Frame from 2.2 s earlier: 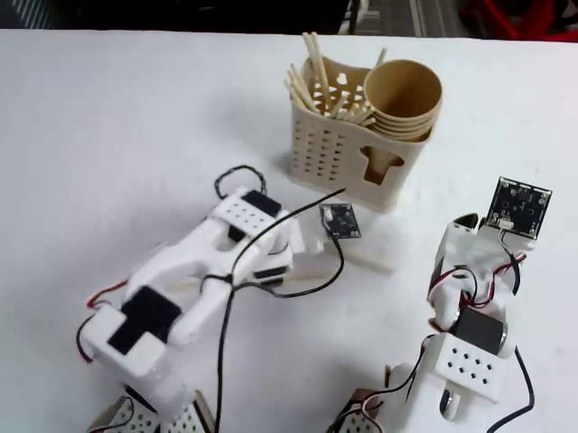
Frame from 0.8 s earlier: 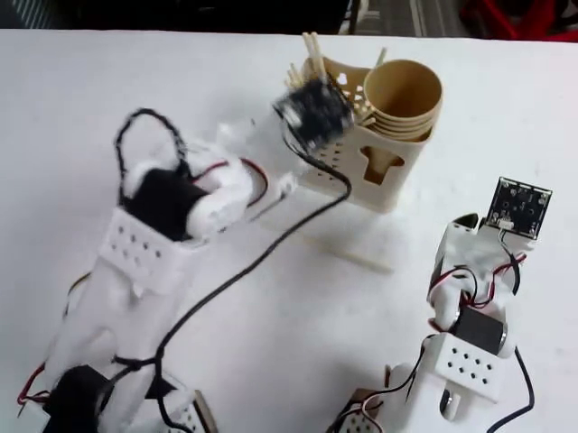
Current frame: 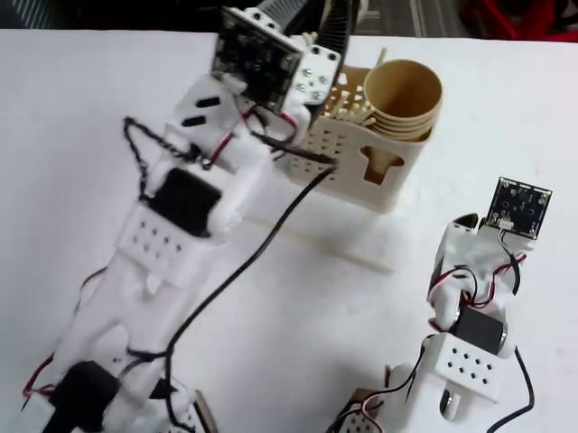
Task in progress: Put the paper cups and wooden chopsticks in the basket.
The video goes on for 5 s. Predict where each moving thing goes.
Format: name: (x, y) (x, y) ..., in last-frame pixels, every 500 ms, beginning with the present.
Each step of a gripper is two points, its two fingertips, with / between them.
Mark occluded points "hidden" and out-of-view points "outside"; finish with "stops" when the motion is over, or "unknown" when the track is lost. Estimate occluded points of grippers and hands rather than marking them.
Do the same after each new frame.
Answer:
wooden chopstick: (310, 52) (335, 77) (329, 101) (324, 121) stops
left gripper: (323, 0)/(341, 0) (338, 13)/(358, 22) (271, 46)/(283, 52) (199, 91)/(206, 94) (139, 168)/(145, 169) (128, 208)/(134, 208) (131, 224)/(137, 225) (130, 236)/(136, 236) stops
right gripper: (476, 216)/(483, 219) (476, 216)/(483, 219) (476, 216)/(483, 219) (476, 216)/(483, 219) (417, 225)/(424, 224) (324, 244)/(335, 235) (274, 246)/(288, 230) (256, 235)/(270, 216) (259, 226)/(265, 217) (253, 220)/(257, 214) (250, 188)/(256, 183)

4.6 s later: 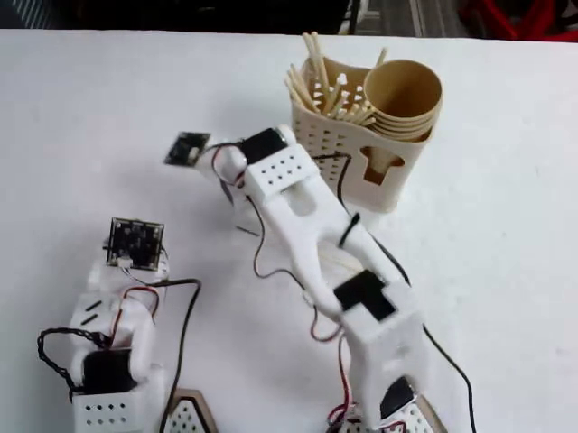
wooden chopstick: (311, 246) hidden hidden hidden hidden hidden (328, 102) stops
left gripper: (130, 236)/(136, 236) (130, 235)/(136, 235) (129, 232)/(136, 233) (129, 230)/(136, 231) (129, 229)/(136, 230) (129, 229)/(136, 230) (132, 225)/(140, 226) (139, 217)/(146, 217) (144, 213)/(150, 213) (151, 212)/(157, 212) (171, 237)/(177, 238)
right gripper: (251, 219)/(256, 213) (250, 180)/(256, 175) (307, 91)/(315, 88) (342, 26)/(351, 24) (338, 12)/(352, 10) (332, 37)/(358, 34) (348, 92)/(376, 87) (375, 164)/(389, 161) (375, 223)/(385, 222) (362, 255)/(370, 254) (354, 288)/(362, 286)

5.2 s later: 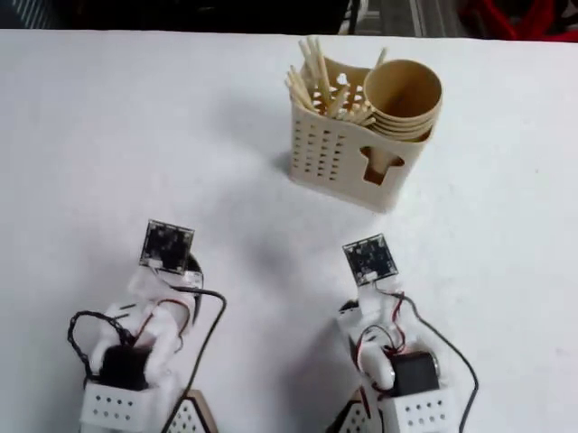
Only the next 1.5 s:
left gripper: (180, 250)/(186, 252) (180, 288)/(186, 290) stops

